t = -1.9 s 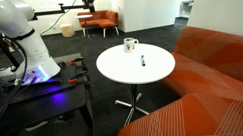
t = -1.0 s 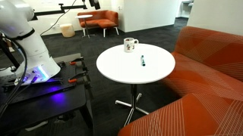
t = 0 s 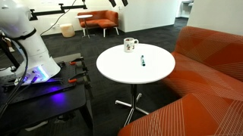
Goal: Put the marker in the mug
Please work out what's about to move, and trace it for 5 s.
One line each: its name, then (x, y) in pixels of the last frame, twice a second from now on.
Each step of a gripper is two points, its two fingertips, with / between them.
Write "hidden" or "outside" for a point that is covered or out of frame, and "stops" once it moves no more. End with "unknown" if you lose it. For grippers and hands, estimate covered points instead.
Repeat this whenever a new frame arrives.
gripper: (127, 5)/(116, 6) (131, 5)/(118, 6) (136, 4)/(121, 7) (142, 10)/(127, 13) (148, 17)/(133, 20) (148, 19)/(133, 23) (151, 28)/(137, 31) (151, 36)/(138, 39) (150, 43)/(138, 44) (150, 46)/(137, 47) (149, 51)/(136, 51)

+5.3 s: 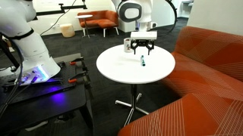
green marker: (143, 60) (143, 60) (143, 60) (143, 60) (144, 60) (147, 58) (150, 52) (151, 46) (149, 42) (145, 39) (141, 36)
gripper: (148, 54)/(136, 54) (149, 56)/(137, 56) (151, 57)/(139, 57) (151, 59)/(139, 59) (148, 61)/(144, 61) (148, 60)/(145, 60) (152, 53)/(149, 53) (153, 45)/(150, 46) (151, 42)/(149, 43) (146, 39)/(144, 40) (141, 36)/(139, 37)

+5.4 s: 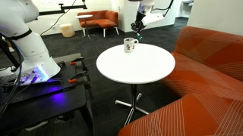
green marker: (137, 34) (133, 30) (129, 29) (126, 27) (124, 27) (124, 28) (125, 30) (126, 32) (129, 44) stops
gripper: (138, 34)/(136, 34) (134, 31)/(132, 31) (131, 28)/(129, 29) (127, 28)/(126, 28) (125, 28)/(124, 28) (125, 29)/(124, 30) (126, 30)/(125, 31) (127, 32)/(125, 32) (129, 31)/(125, 33) (132, 29)/(126, 31) (133, 23)/(127, 25)

